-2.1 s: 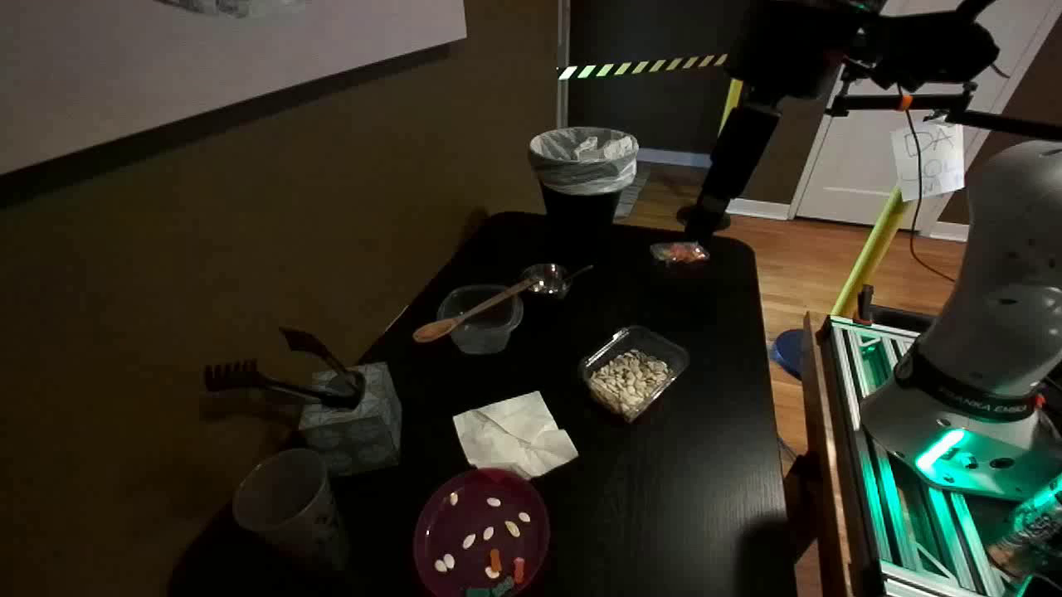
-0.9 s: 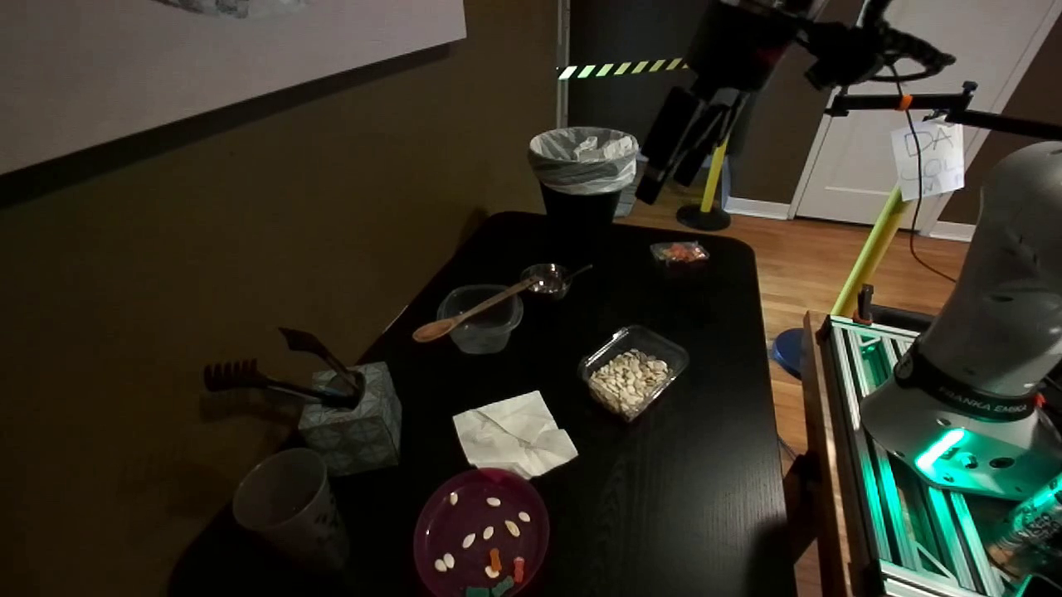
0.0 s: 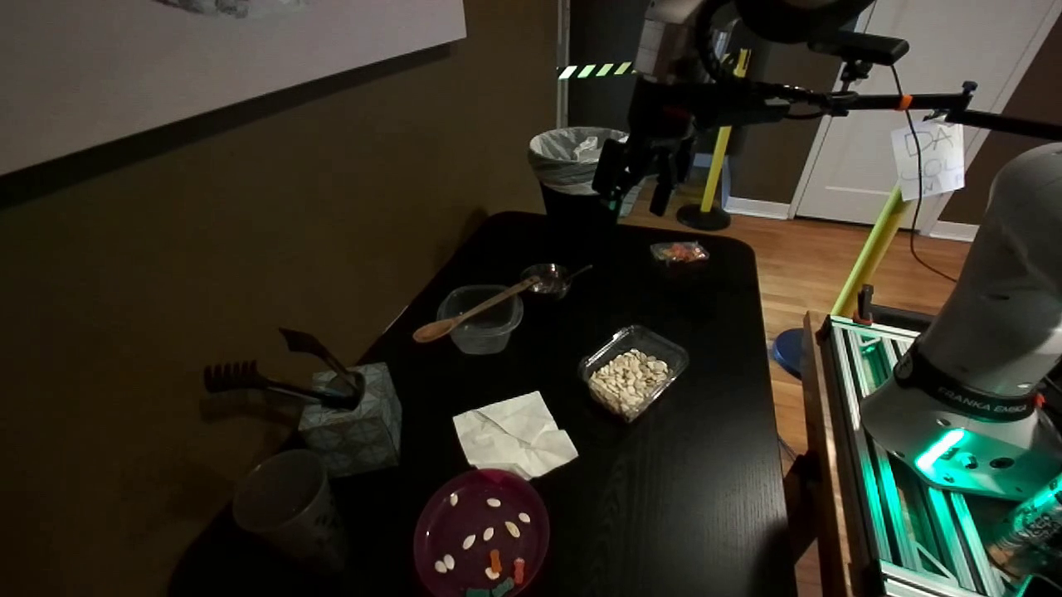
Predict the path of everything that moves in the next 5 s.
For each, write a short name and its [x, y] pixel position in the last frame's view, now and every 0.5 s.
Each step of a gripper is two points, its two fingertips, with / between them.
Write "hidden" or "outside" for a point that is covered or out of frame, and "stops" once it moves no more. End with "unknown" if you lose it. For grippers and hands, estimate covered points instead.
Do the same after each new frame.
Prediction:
gripper: [654, 213]/[611, 225] [658, 201]/[611, 210] [679, 202]/[632, 200] [675, 226]/[629, 223] [657, 222]/[613, 213] [647, 224]/[610, 200] [642, 259]/[605, 238] [612, 244]/[582, 217] [615, 268]/[585, 245] [609, 279]/[580, 258] [604, 277]/[576, 256]

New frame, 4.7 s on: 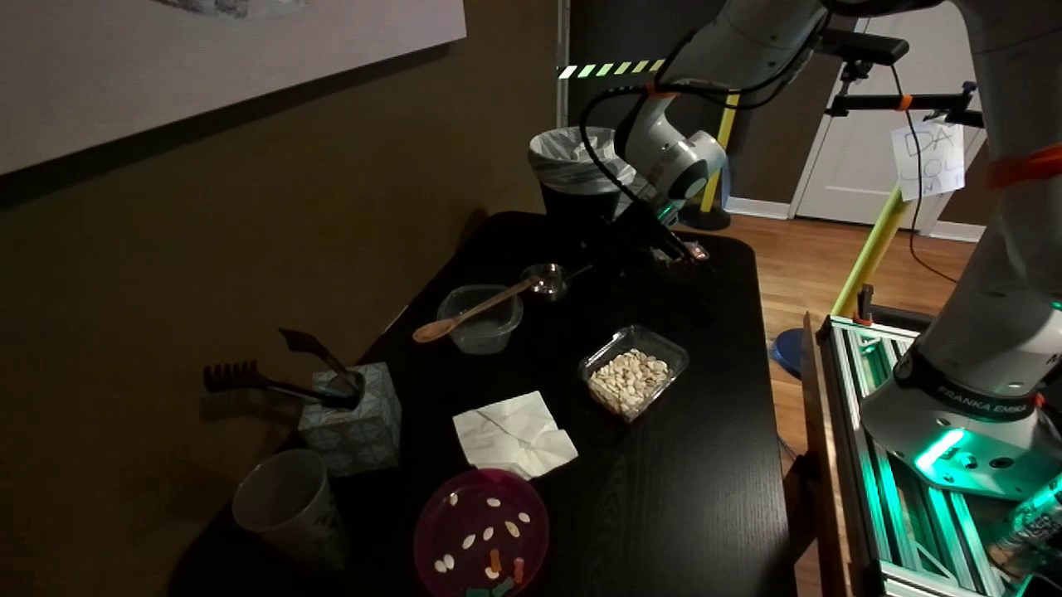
metal spoon: [564, 279] [564, 279] [564, 279] [564, 279] [564, 278] [559, 277] [561, 273] [592, 263] [636, 272] [641, 283] [640, 314]
gripper: [608, 280]/[579, 259] [600, 274]/[572, 253] [597, 279]/[571, 259] [585, 274]/[568, 256] [582, 272]/[568, 258] [574, 268]/[573, 267] [581, 262]/[579, 261] [613, 241]/[613, 240] [665, 252]/[665, 250] [665, 261]/[664, 260] [660, 289]/[659, 288]

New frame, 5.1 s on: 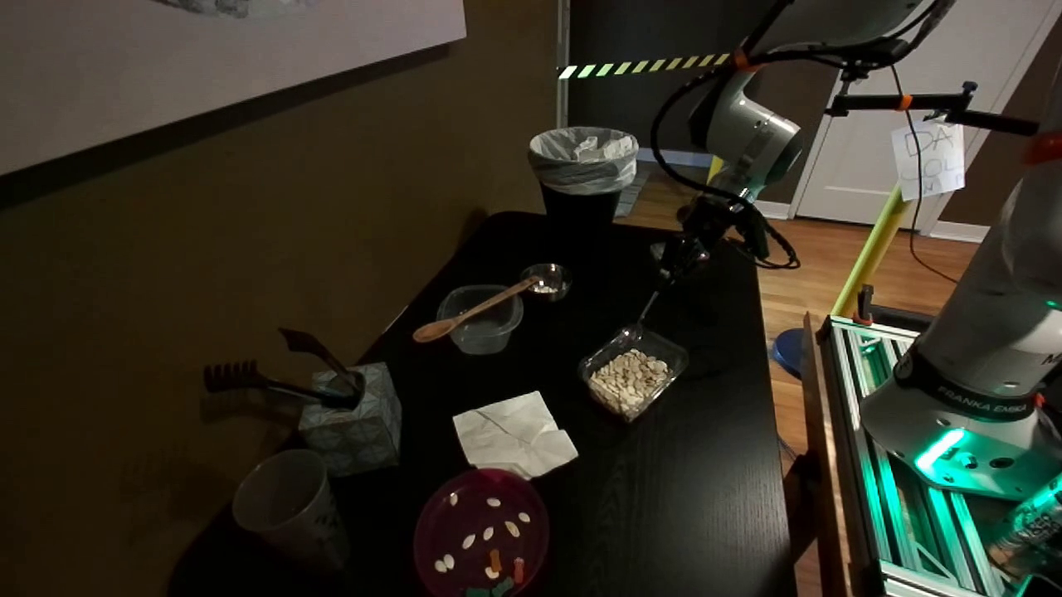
metal spoon: [640, 318] [640, 321] [640, 324] [638, 328] [634, 334] [629, 338] [623, 346] [621, 357] [623, 357] [624, 341] [614, 314]
clear container of pumpkin seeds: [632, 375] [634, 370] [635, 365] [633, 366] [629, 371] [625, 375] [620, 381] [619, 388] stops
gripper: [659, 292]/[658, 291] [669, 301]/[668, 300] [667, 296]/[667, 296] [649, 288]/[648, 288] [649, 310]/[648, 310] [637, 327]/[637, 327] [628, 335]/[628, 334] [625, 350]/[625, 349] [629, 351]/[628, 350] [630, 327]/[630, 326] [628, 297]/[628, 295]

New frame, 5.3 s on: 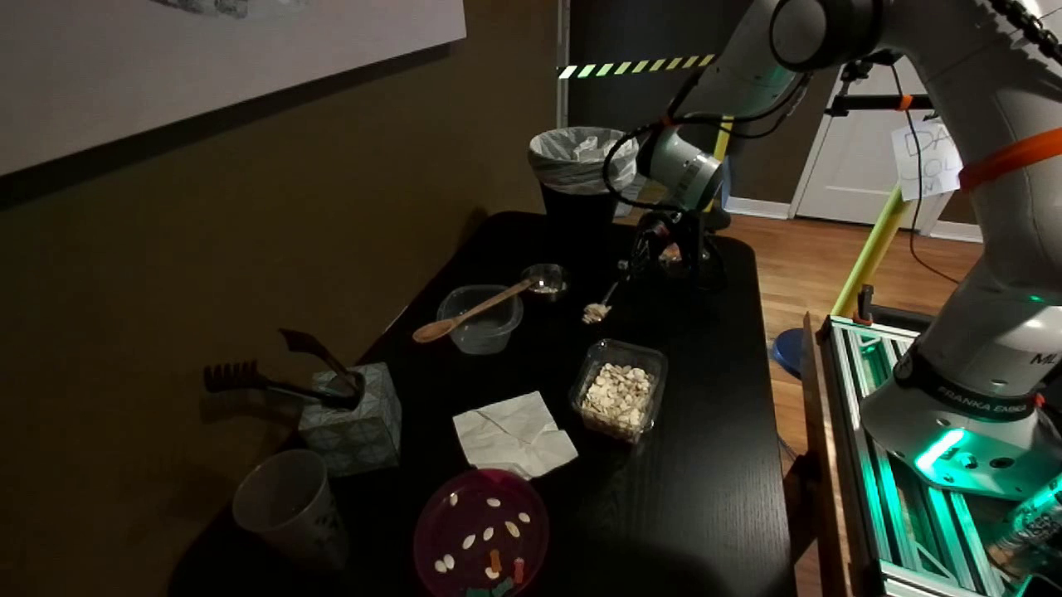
metal spoon: [606, 298] [587, 272] [579, 249] [575, 238] [572, 237] [567, 245] [566, 252] [566, 257] [569, 259] [564, 255] [584, 272]
gripper: [619, 283]/[618, 281] [604, 259]/[604, 258] [600, 241]/[600, 239] [601, 232]/[601, 231] [597, 233]/[597, 231] [592, 239]/[592, 237] [593, 246]/[592, 245] [590, 245]/[590, 244] [595, 247]/[594, 246] [592, 242]/[591, 241] [607, 258]/[607, 257]

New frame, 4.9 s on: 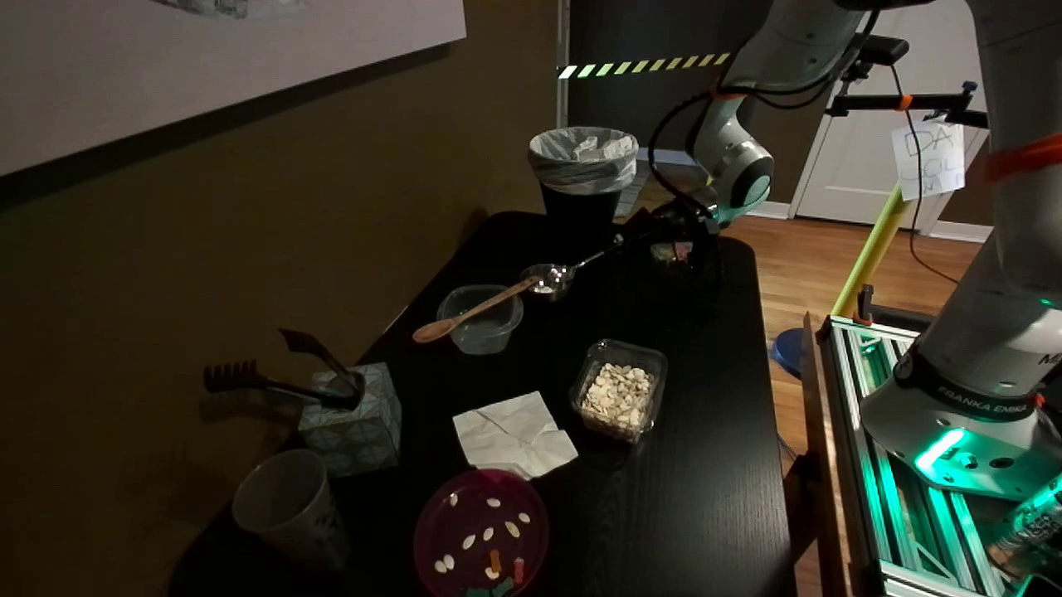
metal spoon: [579, 265] [615, 314] [643, 331] [647, 332] [642, 327] [637, 323] [635, 332] [634, 346] [640, 354] stops
clear container of pumpkin seeds: [619, 391] [619, 391] [627, 381] [632, 368] [632, 358] [632, 347] [635, 356] [639, 371] [639, 380] [636, 388] [636, 390]
gripper: [604, 252]/[604, 251] [633, 293]/[633, 292] [659, 303]/[659, 302] [652, 298]/[652, 298] [649, 288]/[648, 288] [642, 296]/[641, 296] [638, 302]/[637, 302] [638, 324]/[637, 323] [641, 333]/[639, 332] stops

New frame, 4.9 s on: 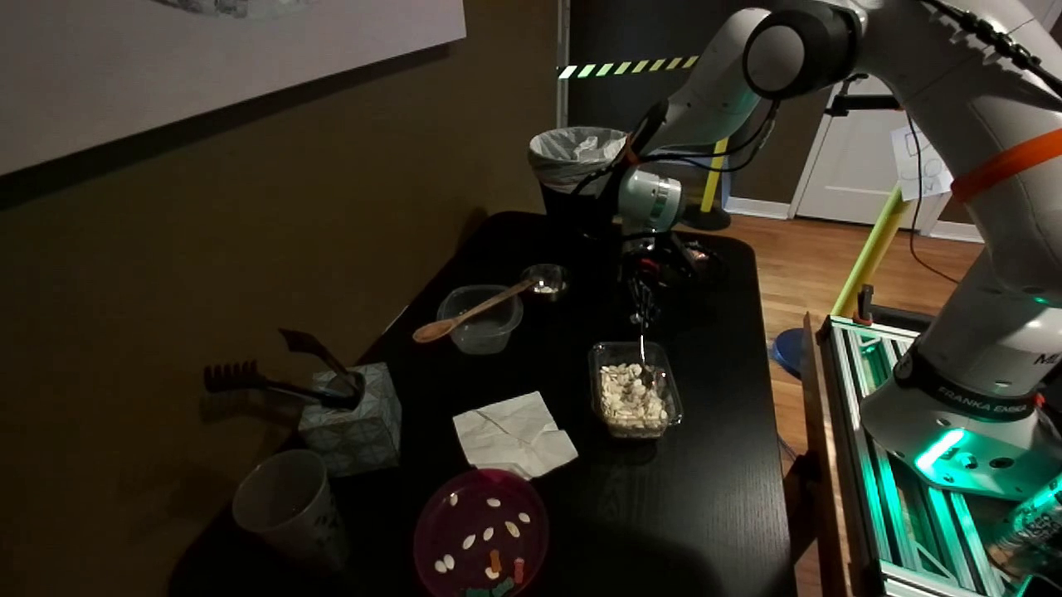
metal spoon: [642, 360] [637, 344] [628, 323] [622, 310] [622, 304] [624, 311] [628, 330] [630, 336] [638, 327] [619, 314] [599, 292]
clear container of pumpkin seeds: [636, 390] [636, 388] [638, 362] [629, 344] [626, 331] [626, 331] [630, 351] stops
gripper: [642, 338]/[641, 337] [638, 321]/[637, 320] [633, 296]/[632, 296] [630, 281]/[630, 281] [629, 276]/[628, 277] [627, 291]/[627, 292] [630, 313]/[630, 313] [633, 321]/[632, 320] [641, 308]/[640, 307] [623, 294]/[622, 293] [609, 277]/[608, 276]

